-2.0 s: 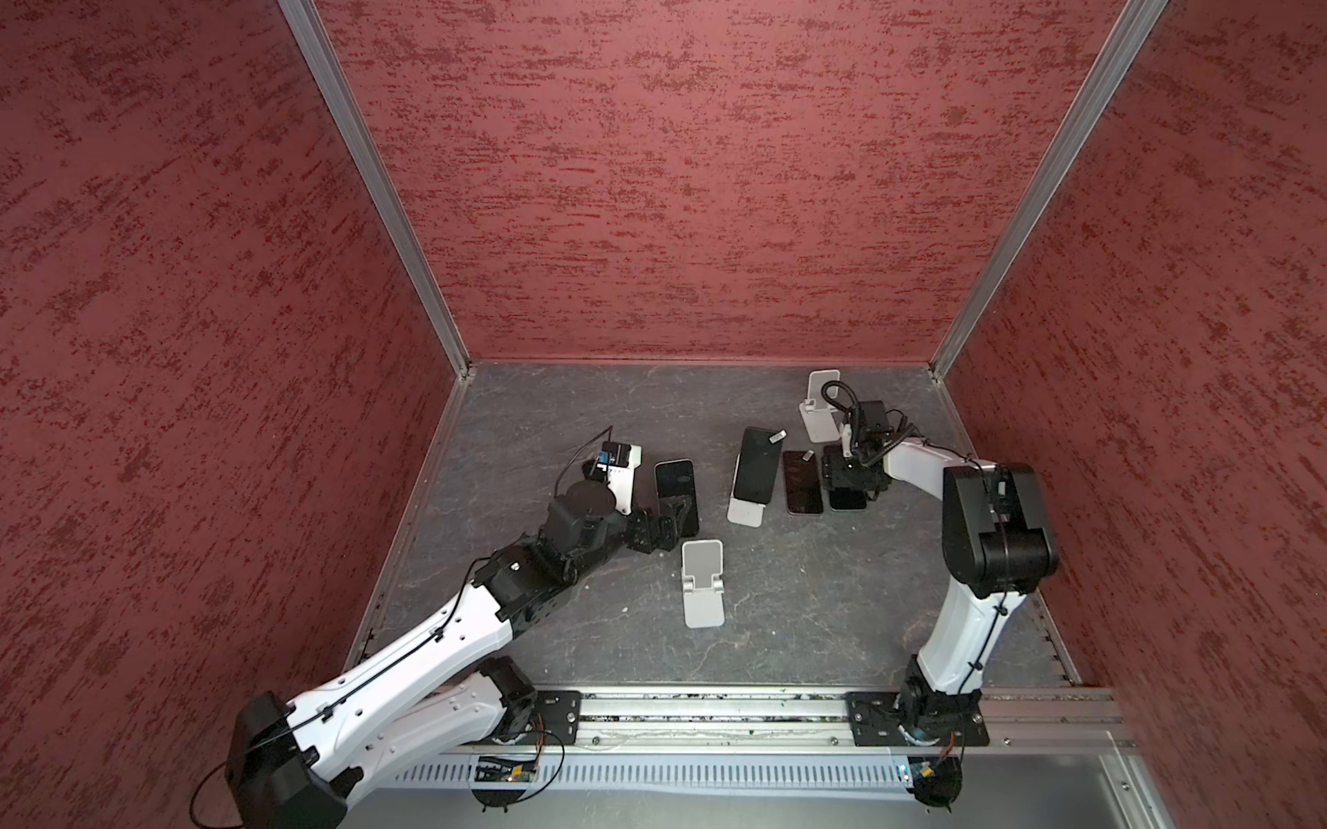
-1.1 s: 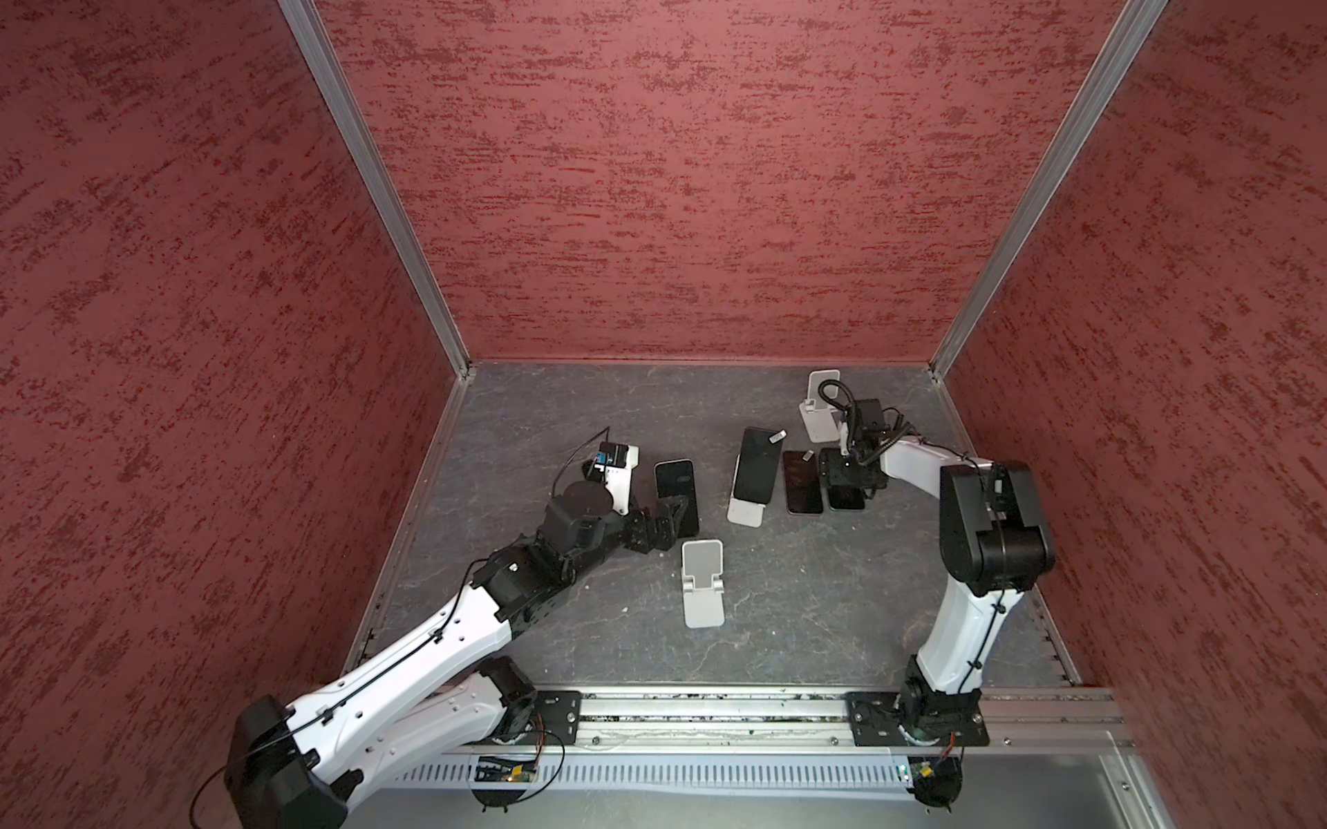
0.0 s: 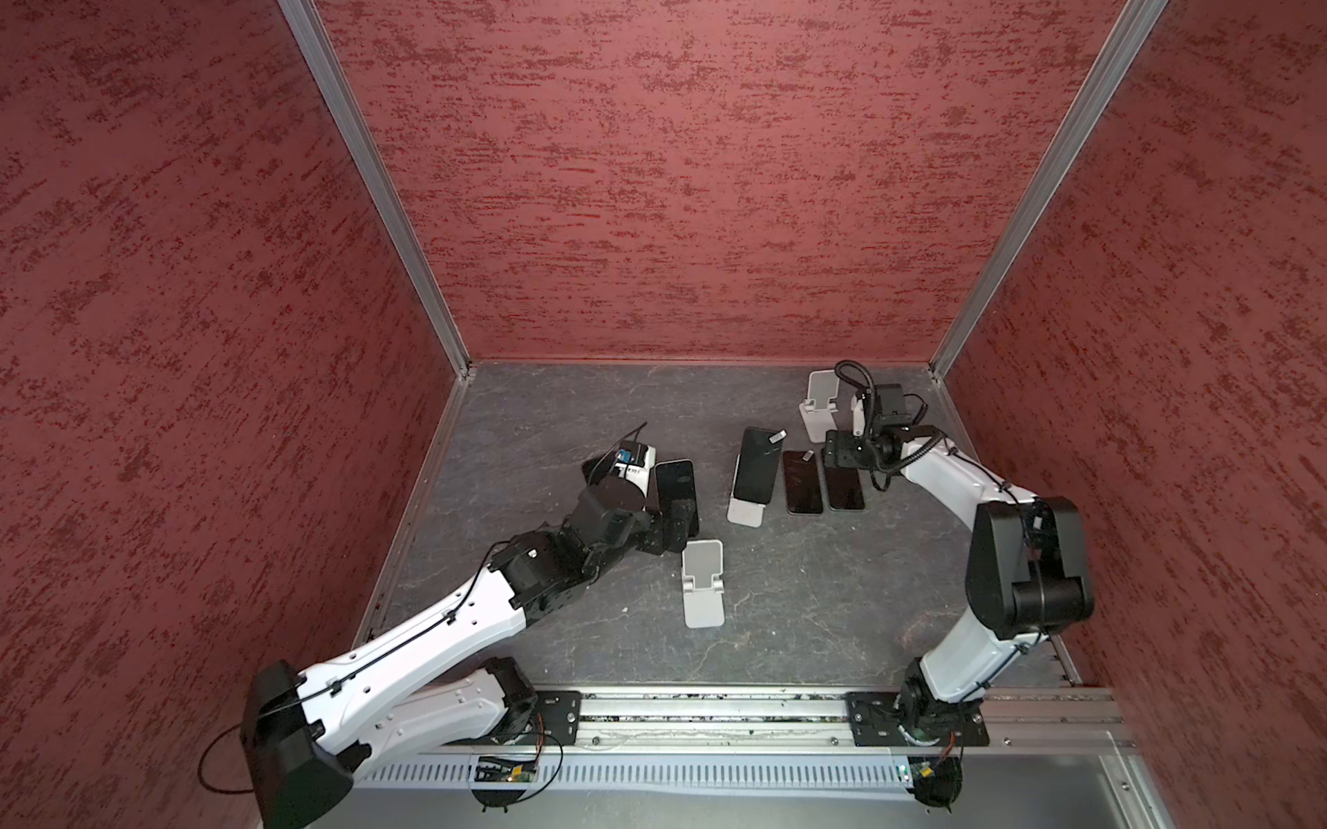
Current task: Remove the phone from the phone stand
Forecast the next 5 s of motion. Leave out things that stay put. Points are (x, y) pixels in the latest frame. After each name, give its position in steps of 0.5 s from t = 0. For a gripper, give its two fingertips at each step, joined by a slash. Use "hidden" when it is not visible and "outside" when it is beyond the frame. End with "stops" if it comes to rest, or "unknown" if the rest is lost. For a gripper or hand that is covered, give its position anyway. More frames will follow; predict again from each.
white folding phone stand: (703, 582) (703, 582) (703, 582) (703, 582) (703, 582) (703, 582) (703, 582) (703, 582) (703, 582) (688, 589) (659, 599)
left gripper: (670, 508)/(693, 512) (693, 518)/(715, 524) (705, 539)/(730, 549) (721, 560)/(751, 572) (720, 567)/(748, 579) (712, 564)/(738, 576) (709, 564)/(729, 574) (709, 564)/(723, 572) (705, 564)/(718, 572) (689, 570)/(701, 577) (661, 579)/(674, 585)

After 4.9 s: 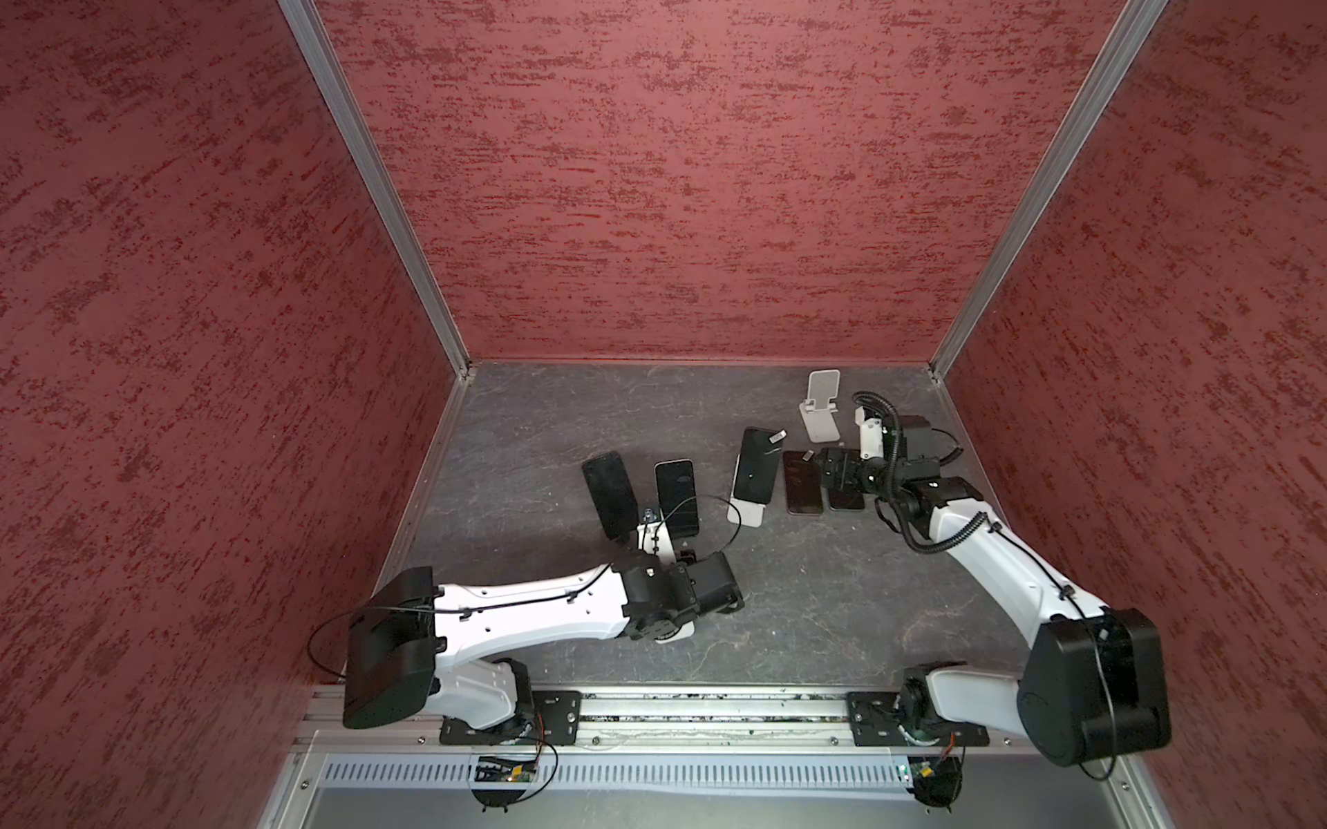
white folding phone stand: (668, 597) (626, 605) (574, 591) (555, 551) (550, 500) (560, 461) (569, 448) (573, 446) stops
left gripper: (670, 578)/(682, 584) (626, 582)/(639, 587) (572, 566)/(585, 564) (550, 526)/(563, 522) (545, 478)/(557, 473) (556, 441)/(569, 437) (566, 429)/(581, 425) (574, 425)/(592, 422) (581, 421)/(603, 419) (580, 403)/(603, 401) (571, 403)/(594, 401)

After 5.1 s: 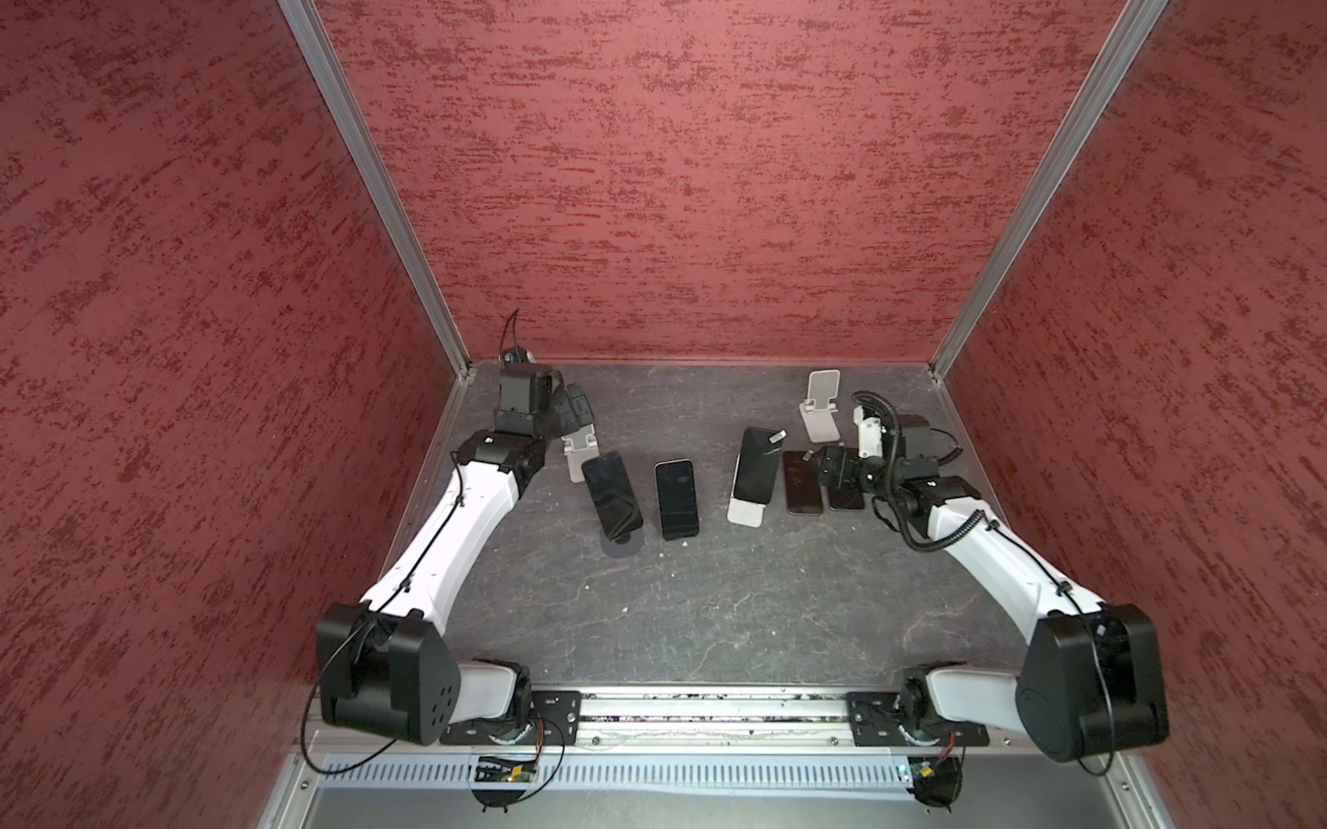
left gripper: (568, 406)/(591, 404) (578, 458)/(601, 456) (618, 489)/(641, 489) (656, 510)/(678, 514) (666, 517)/(689, 520) stops
right gripper: (819, 466)/(865, 473) (815, 466)/(860, 473) (796, 468)/(842, 475) (767, 470)/(812, 478) (747, 470)/(794, 478) (738, 469)/(785, 477) (732, 468)/(780, 477) stops

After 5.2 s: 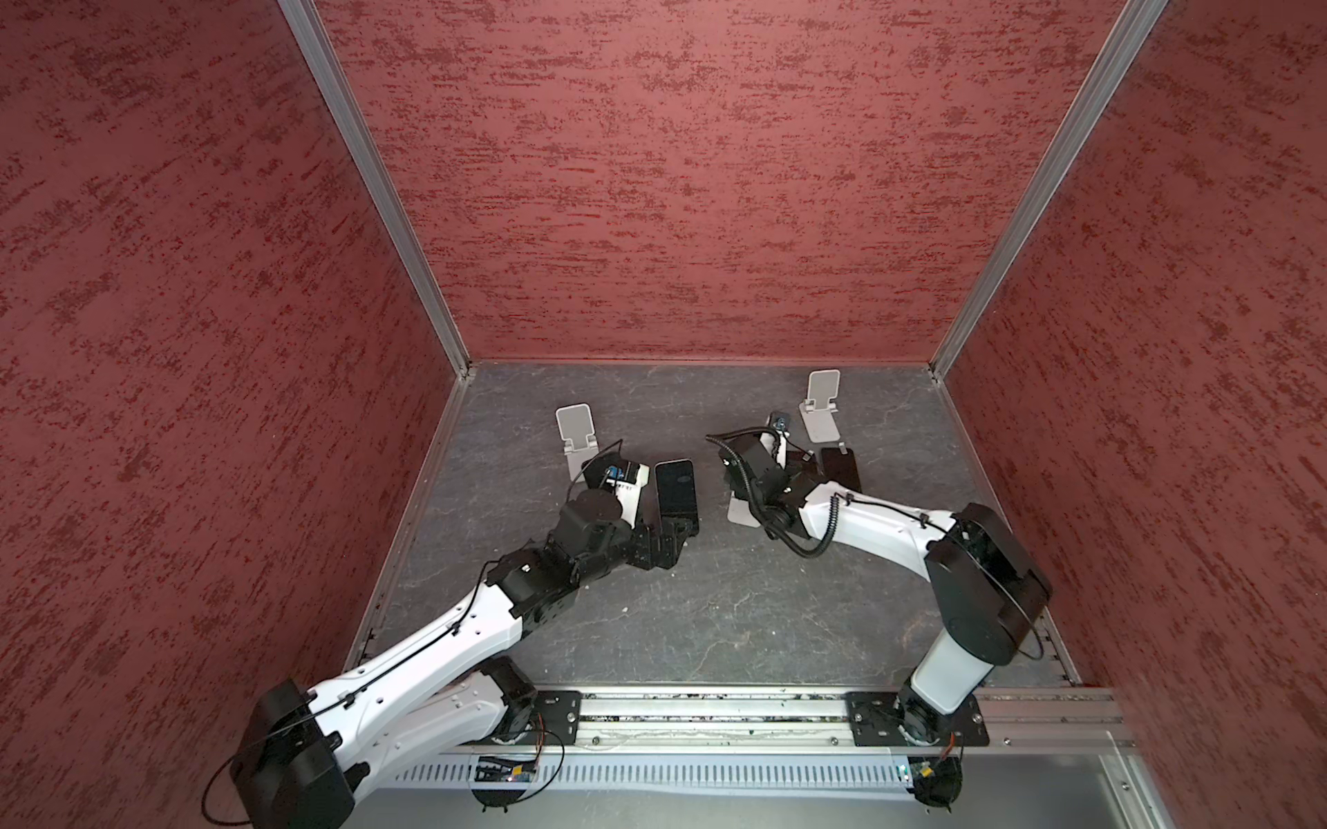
black smartphone with small tag: (757, 464) (757, 464) (758, 462) (761, 457) (764, 451) (786, 458) (822, 467) (851, 471) (871, 476) (882, 483) (885, 484)
left gripper: (663, 522)/(688, 524) (662, 522)/(687, 524) (662, 522)/(687, 524) (665, 522)/(690, 524) (667, 522)/(692, 524) (688, 521)/(713, 524) (711, 521)/(735, 527) (726, 523)/(749, 529) stops
right gripper: (728, 464)/(775, 473) (733, 464)/(775, 471) (735, 463)/(777, 469) (739, 458)/(781, 464) (743, 453)/(785, 459) (765, 461)/(807, 467) (801, 469)/(843, 474) (830, 473)/(871, 475) (850, 476)/(892, 478) (861, 483)/(902, 484) (865, 484)/(906, 484)

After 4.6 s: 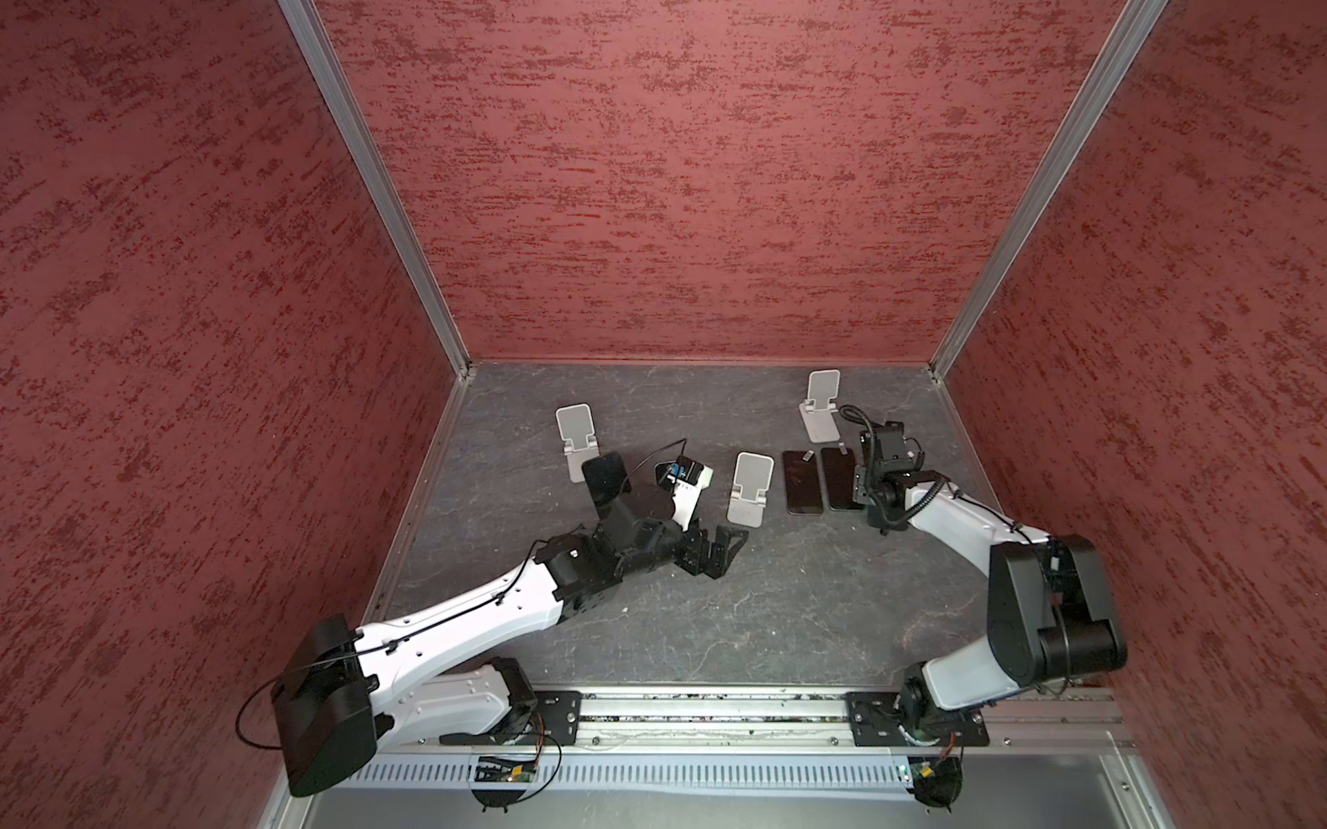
right gripper: (863, 485)/(904, 485) (865, 484)/(907, 484) (865, 482)/(907, 482) (860, 479)/(904, 479) (859, 473)/(903, 473) (858, 469)/(902, 469) (858, 468)/(902, 468) stops

